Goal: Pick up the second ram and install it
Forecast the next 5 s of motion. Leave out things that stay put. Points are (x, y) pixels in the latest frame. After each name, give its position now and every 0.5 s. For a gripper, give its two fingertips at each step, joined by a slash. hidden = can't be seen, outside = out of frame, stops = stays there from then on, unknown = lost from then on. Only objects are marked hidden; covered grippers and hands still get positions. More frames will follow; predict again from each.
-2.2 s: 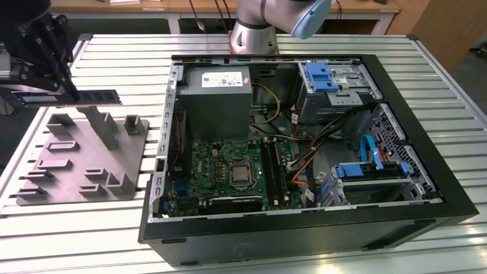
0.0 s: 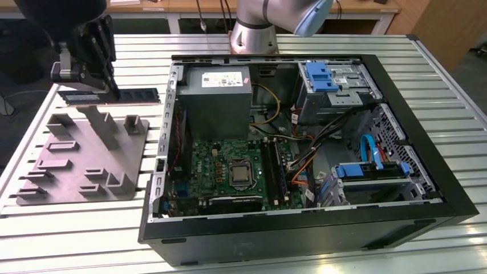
dark blue RAM stick: (109, 97) (119, 96) (129, 96) (139, 96) (149, 95) (164, 95) (177, 95) (190, 95) (202, 94) (214, 94) (223, 94)
gripper: (115, 103)/(115, 105) (124, 103)/(124, 105) (133, 102)/(133, 104) (143, 102)/(142, 104) (153, 102)/(153, 103) (167, 101)/(167, 103) (181, 100)/(181, 102) (195, 100)/(195, 102) (206, 100)/(206, 101) (216, 99)/(216, 101) (225, 99)/(225, 101)

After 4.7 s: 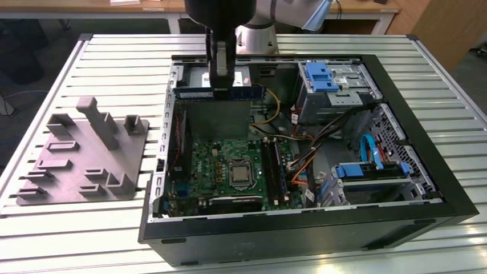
dark blue RAM stick: (219, 94) (226, 94) (234, 94) (242, 95) (250, 96) (258, 97) (266, 97) (267, 101) (269, 105) (270, 107) (269, 112)
gripper: (220, 99)/(220, 101) (228, 99)/(228, 101) (236, 99)/(236, 101) (244, 99)/(244, 101) (251, 100)/(251, 102) (258, 100)/(258, 102) (266, 101)/(266, 103) (271, 103)/(272, 105) (271, 107)/(271, 109) (270, 111)/(271, 112) (270, 114)/(270, 116)

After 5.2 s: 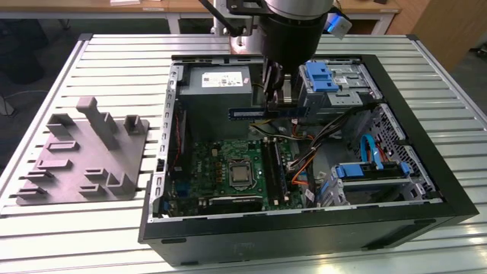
dark blue RAM stick: (269, 113) (268, 116) (268, 119) (267, 120) (267, 123) (266, 125) (266, 128) (266, 130) stops
gripper: (270, 116)/(270, 117) (269, 119)/(270, 120) (269, 121)/(269, 123) (268, 123)/(269, 125) (268, 126)/(268, 127) (268, 128)/(268, 129) (267, 130)/(268, 131) (267, 132)/(267, 134) stops

